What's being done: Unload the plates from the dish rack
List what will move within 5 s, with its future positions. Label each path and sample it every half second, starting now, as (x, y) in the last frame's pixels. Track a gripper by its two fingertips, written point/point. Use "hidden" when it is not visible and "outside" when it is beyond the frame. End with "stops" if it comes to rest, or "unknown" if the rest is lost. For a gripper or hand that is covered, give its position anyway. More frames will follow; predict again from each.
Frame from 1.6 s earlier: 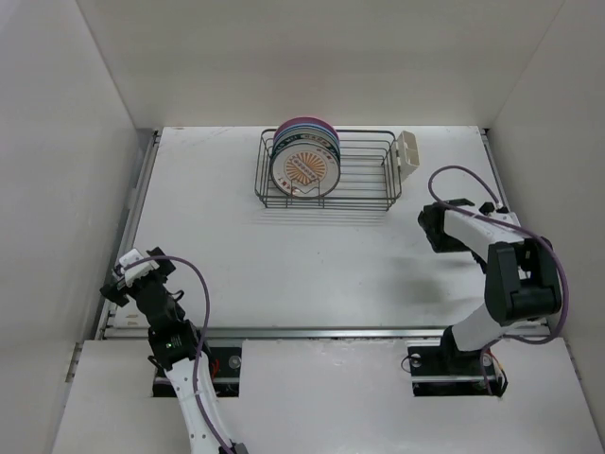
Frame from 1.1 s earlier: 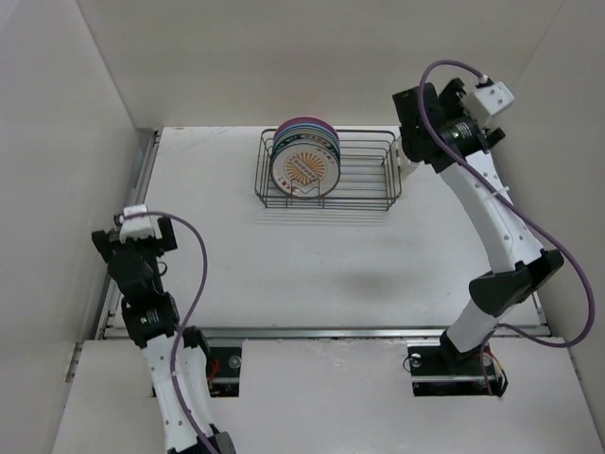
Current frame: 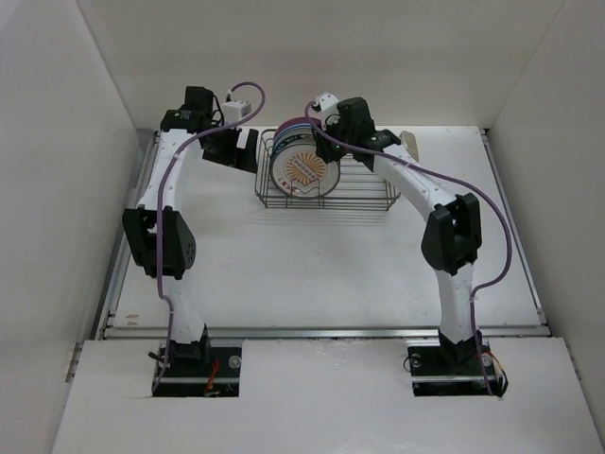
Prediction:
orange sunburst plate: (305, 170) (305, 154) (305, 137) (306, 129) (297, 170) (276, 248) (273, 252) stops
robot's left gripper: (229, 162)/(257, 171) (244, 172)/(268, 175) (231, 160)/(259, 164) (203, 157)/(237, 166) (195, 159)/(229, 166) (207, 160)/(240, 166) (247, 179)/(253, 179) (256, 189)/(258, 189) stops
robot's right gripper: (316, 153)/(323, 149) (320, 149)/(320, 149) (340, 108)/(340, 108) (338, 125)/(338, 125) (329, 169)/(329, 169) (302, 240)/(302, 240) (296, 239)/(315, 227) (307, 138)/(320, 130) (310, 160)/(315, 156) (304, 138)/(320, 127) (306, 148)/(313, 143)

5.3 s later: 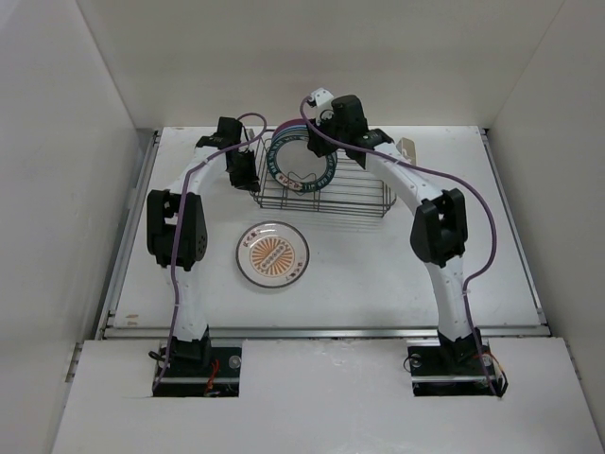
green-rimmed lettered plate: (302, 162) (310, 134) (300, 185) (278, 258) (274, 261) stops
robot's left gripper: (257, 190)/(259, 189) (257, 190)/(259, 189) (255, 186)/(259, 185) (249, 179)/(258, 178) (247, 177)/(257, 175) (253, 154)/(266, 155) (273, 141)/(282, 145) (274, 143)/(283, 146) (272, 153)/(280, 156) (259, 153)/(284, 161) (244, 161)/(267, 163)
robot's right gripper: (309, 146)/(314, 143) (326, 108)/(327, 107) (312, 164)/(312, 164) (283, 226)/(283, 226) (275, 222)/(285, 215) (281, 202)/(295, 192) (337, 173)/(355, 169) (350, 180)/(368, 178) (345, 184)/(364, 181) (324, 159)/(341, 155) (326, 157)/(332, 155)

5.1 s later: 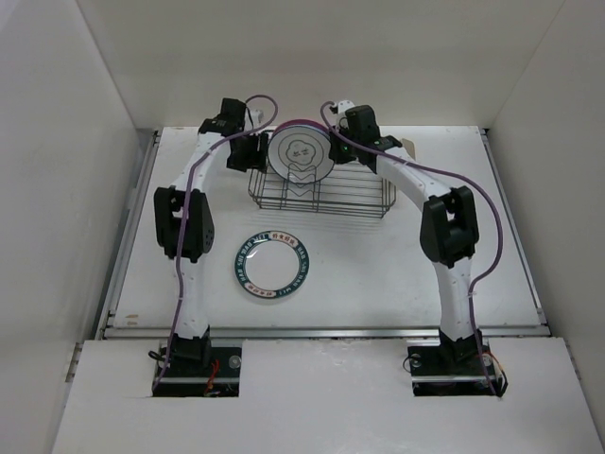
white plate with outline motif: (301, 154) (302, 145) (301, 135) (281, 191) (271, 255) (273, 262) stops
blue plate: (302, 150) (303, 150) (302, 150) (299, 148) (296, 145) (295, 148) (295, 148) (294, 145) (294, 125) (311, 119) (327, 212)
robot's left gripper: (247, 170)/(265, 171) (257, 182)/(259, 182) stops
robot's right gripper: (330, 156)/(331, 155) (335, 151)/(336, 151) (339, 130)/(339, 129) (304, 206)/(304, 206) (302, 244)/(305, 241) (300, 231)/(309, 222) (316, 128)/(327, 125) (317, 135)/(323, 134) (329, 133)/(329, 133) (352, 100)/(352, 100) (367, 221)/(367, 221)

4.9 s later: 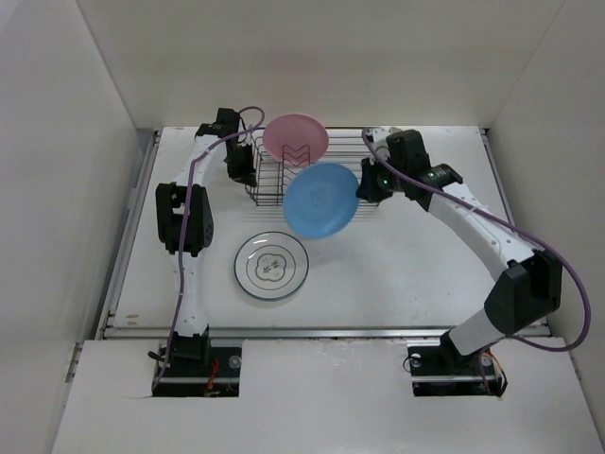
blue plate: (321, 201) (343, 250) (345, 244) (346, 245) (345, 244) (346, 247) (345, 248) (345, 248) (345, 250) hidden hidden
pink plate: (295, 140) (295, 140) (295, 140) (295, 139) (293, 130) (297, 112) (316, 105) (342, 212) (348, 248) (343, 251) (343, 251)
robot's left gripper: (255, 185)/(257, 185) (255, 185)/(257, 185) (255, 185)/(257, 185) (255, 185)/(257, 185) (255, 184)/(257, 183) (256, 181)/(258, 181) (256, 181)/(259, 181) (252, 183)/(264, 182) (232, 163)/(247, 161) (187, 165)/(208, 161) (159, 170)/(188, 164)
robot's right gripper: (358, 193)/(358, 193) (378, 248)/(379, 248) (368, 234)/(386, 232) (325, 134)/(342, 130) (320, 135)/(321, 135) (324, 108)/(326, 108) (346, 108)/(348, 107) (376, 243)/(378, 243) (370, 248)/(389, 248) (420, 186)/(457, 195) (376, 231)/(407, 228)

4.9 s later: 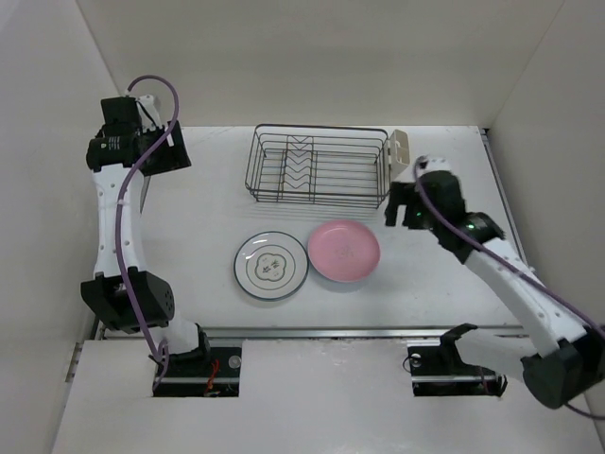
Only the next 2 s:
robot's left gripper: (160, 168)/(188, 162) (157, 176)/(187, 169) (155, 177)/(186, 171) (151, 178)/(183, 171) (125, 184)/(160, 170)
robot's right gripper: (387, 212)/(419, 212) (343, 255)/(372, 247) (338, 260)/(366, 252) (349, 229)/(381, 224) (531, 175)/(562, 212)

